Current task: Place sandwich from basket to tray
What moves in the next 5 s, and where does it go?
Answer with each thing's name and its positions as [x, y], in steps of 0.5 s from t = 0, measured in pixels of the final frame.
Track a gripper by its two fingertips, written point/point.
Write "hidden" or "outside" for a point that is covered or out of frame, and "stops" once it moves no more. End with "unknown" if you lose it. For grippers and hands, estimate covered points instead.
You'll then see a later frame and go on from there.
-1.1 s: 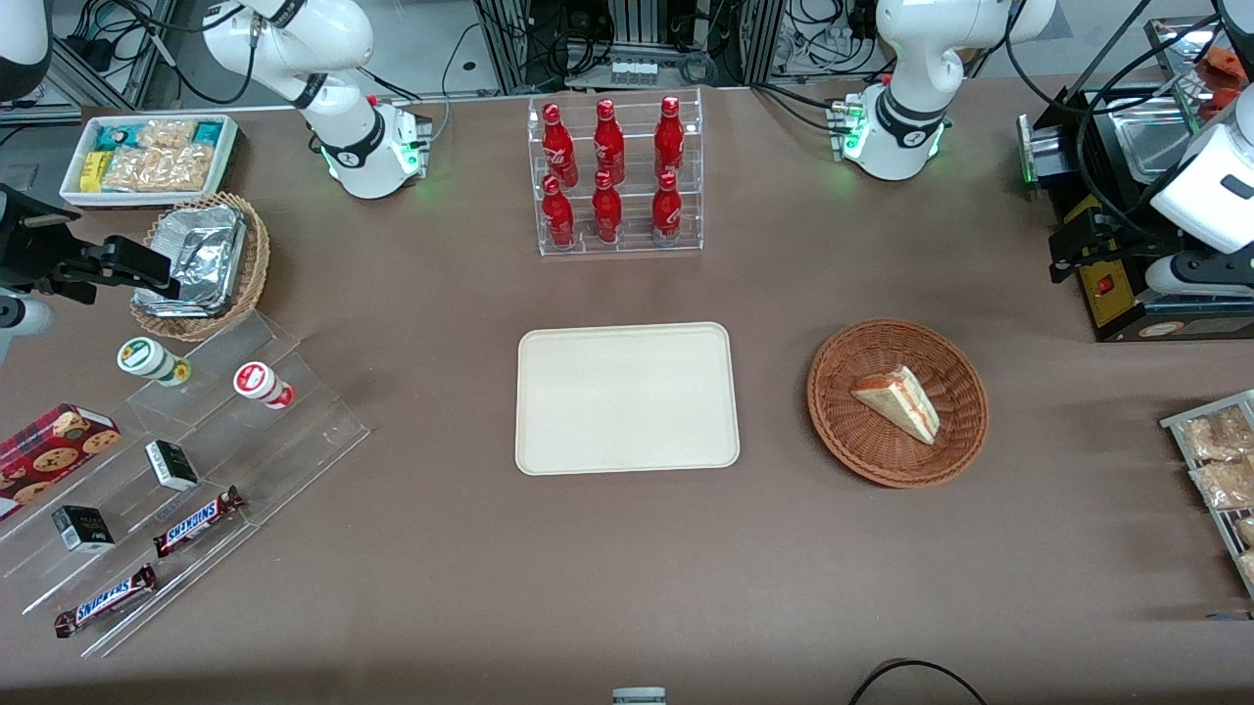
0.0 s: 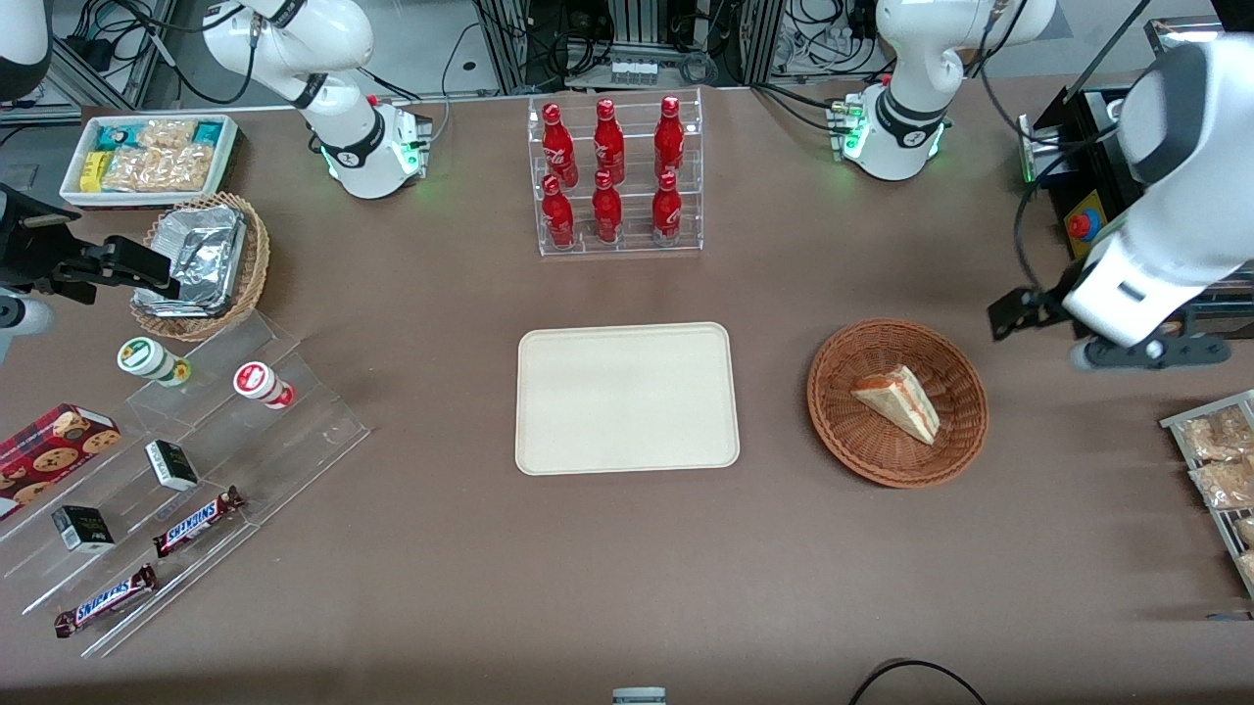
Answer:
triangular sandwich: [897, 401] [897, 401] [897, 401] [897, 401] [904, 402] [908, 403] [794, 403] [690, 394] [634, 392] [626, 397] [625, 398]
gripper: [998, 334]/[1072, 331] [944, 387]/[999, 368] [896, 402]/[931, 365] [884, 406]/[915, 369] [888, 404]/[904, 384] [905, 394]/[916, 383] [781, 377]/[790, 373] [680, 363]/[690, 362] [632, 367]/[641, 368] [624, 377]/[632, 378] [610, 381]/[643, 382]

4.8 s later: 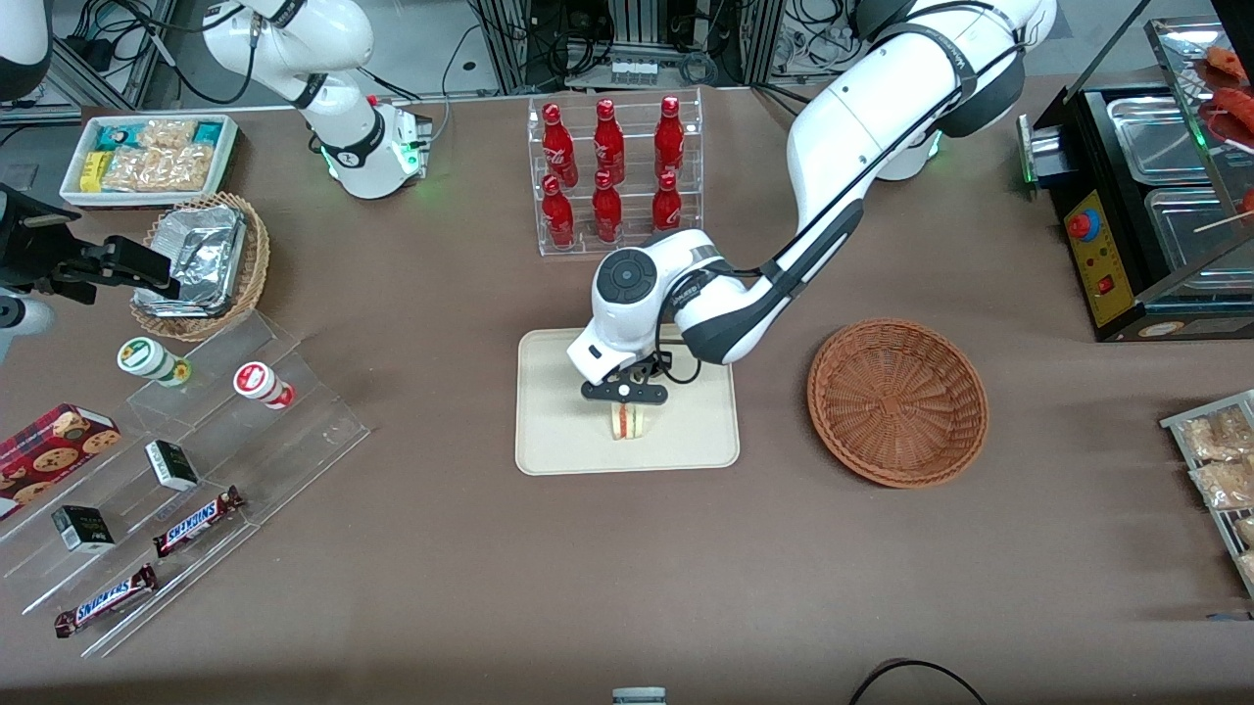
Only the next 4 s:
gripper: [620, 378]/[637, 379] [608, 384]/[662, 379] [688, 394]/[751, 374] [819, 374]/[889, 351] [893, 350]/[968, 334] [1037, 304]/[1122, 302] [1076, 286]/[1163, 289] [1088, 272]/[1176, 274] [1093, 272]/[1182, 274]

